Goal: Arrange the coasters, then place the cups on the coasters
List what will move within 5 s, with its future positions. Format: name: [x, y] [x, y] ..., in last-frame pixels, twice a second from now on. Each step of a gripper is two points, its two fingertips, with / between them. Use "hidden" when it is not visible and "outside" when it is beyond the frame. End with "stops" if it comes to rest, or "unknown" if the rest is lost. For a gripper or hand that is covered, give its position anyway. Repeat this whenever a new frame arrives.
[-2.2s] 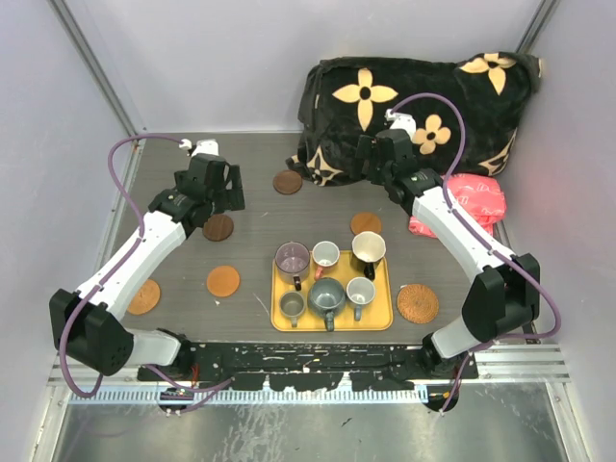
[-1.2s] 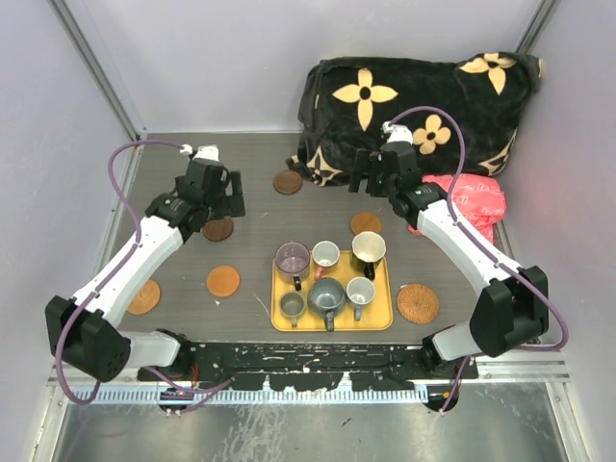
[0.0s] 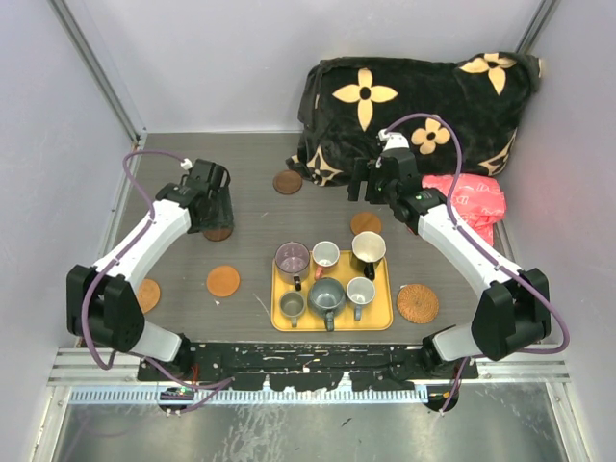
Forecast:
smooth orange wooden coaster: [366, 224] [366, 224] [366, 224] [366, 224] [366, 224] [367, 226] [367, 222] [369, 210] [366, 206] [364, 202] [362, 199]
robot's left gripper: [204, 230]/[226, 226] [228, 206]/[246, 203] [255, 193]/[272, 191] [257, 190]/[275, 188] [256, 191]/[274, 189] [255, 192]/[273, 191] [255, 192]/[273, 191] [255, 191]/[273, 190] [255, 190]/[273, 188] [256, 188]/[274, 187] [266, 182]/[280, 181]
robot's right gripper: [349, 188]/[380, 189] [350, 190]/[378, 191] [354, 197]/[373, 197] [351, 208]/[367, 209] [355, 214]/[370, 215] [358, 224]/[373, 224] [355, 211]/[369, 212] [348, 199]/[361, 200] [340, 193]/[353, 193] [342, 195]/[354, 195] [347, 180]/[361, 181]

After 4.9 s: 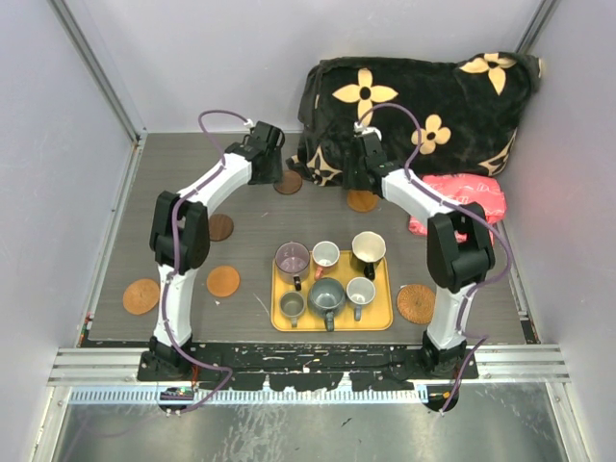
dark brown wooden coaster: [287, 182] [287, 182] [287, 182] [290, 186] [300, 194] [305, 199] stops
robot's left gripper: [263, 182]/[277, 181] [278, 181]/[292, 181] [278, 182]/[291, 183] [283, 189]/[294, 190] [295, 197]/[306, 198] [300, 203]/[310, 205] [299, 204]/[312, 206] [284, 206]/[300, 208] [223, 211]/[238, 209] [212, 223]/[226, 220] [211, 229]/[225, 225]
robot's right gripper: [346, 183]/[359, 183] [354, 186]/[368, 187] [361, 188]/[376, 189] [362, 195]/[377, 196] [363, 197]/[379, 198] [364, 198]/[379, 199] [364, 201]/[379, 203] [364, 203]/[379, 204] [359, 202]/[374, 204] stops

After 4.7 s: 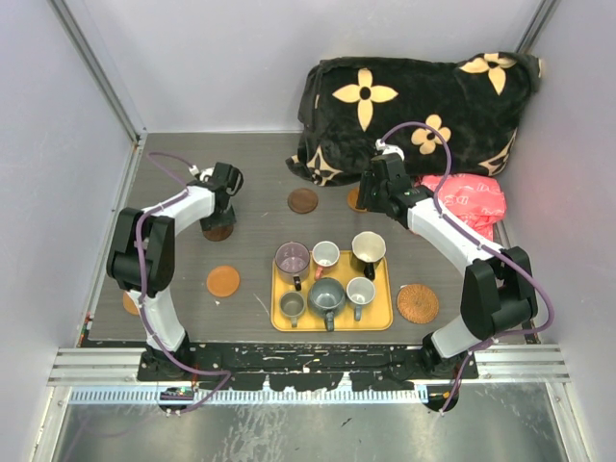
dark brown wooden coaster: [218, 227] [221, 224] [239, 209] [247, 201] [247, 201] [247, 201] [247, 201] [247, 201] [247, 201] [247, 201] hidden
smooth orange wooden coaster: [222, 281] [222, 281] [222, 281] [222, 281] [222, 281] [222, 281] [222, 281] [222, 281] [222, 281] [234, 276] [256, 250]
robot's left gripper: [210, 229]/[223, 225] [214, 223]/[228, 218] [236, 204]/[249, 200] [249, 196]/[262, 192] [248, 198]/[262, 194] [222, 209]/[237, 204] [215, 251]/[230, 247] [214, 275]/[228, 270] [218, 282]/[233, 278] [225, 271]/[240, 268] [245, 244]/[259, 241]

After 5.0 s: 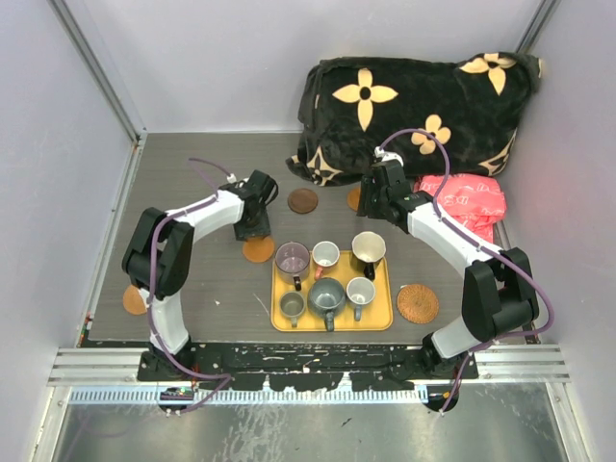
smooth orange wooden coaster: [258, 247] [271, 239] [275, 238] [275, 238] [274, 238] [274, 238] [279, 237] [288, 236] stops
robot's left gripper: [248, 240]/[262, 237] [263, 230]/[277, 228] [281, 228]/[295, 226] [284, 229]/[298, 228] [266, 237]/[281, 235] [268, 238]/[282, 237] [278, 236]/[291, 235] [293, 235]/[307, 234] [297, 233]/[311, 233] [289, 236]/[304, 236] [277, 239]/[292, 238]

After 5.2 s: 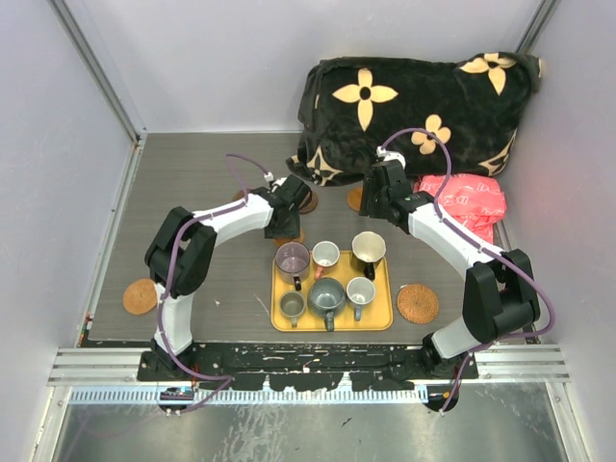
smooth orange wooden coaster: [288, 236] [288, 236] [288, 236] [289, 236] [294, 235] [300, 234] stops
robot's left gripper: [278, 237]/[292, 237] [287, 234]/[301, 234] [301, 234]/[315, 234] [302, 234]/[315, 234] [308, 233]/[320, 233] [314, 232]/[327, 233] [317, 232]/[329, 232] [317, 231]/[330, 231] [302, 218]/[319, 219] [229, 216]/[246, 212] [168, 266]/[184, 257]

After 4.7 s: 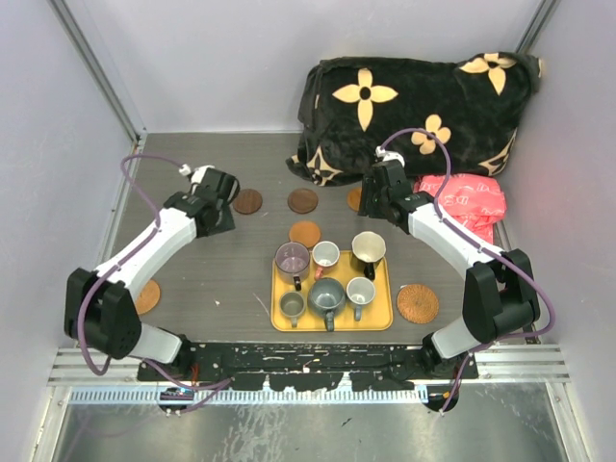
woven tan coaster: [141, 296] [141, 296] [143, 295] [144, 294] [149, 289] [178, 266] [213, 249] [235, 244] [242, 244] stops
robot's left gripper: [208, 230]/[224, 226] [155, 281]/[170, 269] [141, 306]/[151, 290] [145, 315]/[154, 300] [151, 306]/[160, 294] [174, 282]/[185, 273] [212, 261]/[224, 255] [236, 258]/[249, 252] [235, 251]/[251, 244] [235, 248]/[250, 242] [238, 245]/[253, 240]

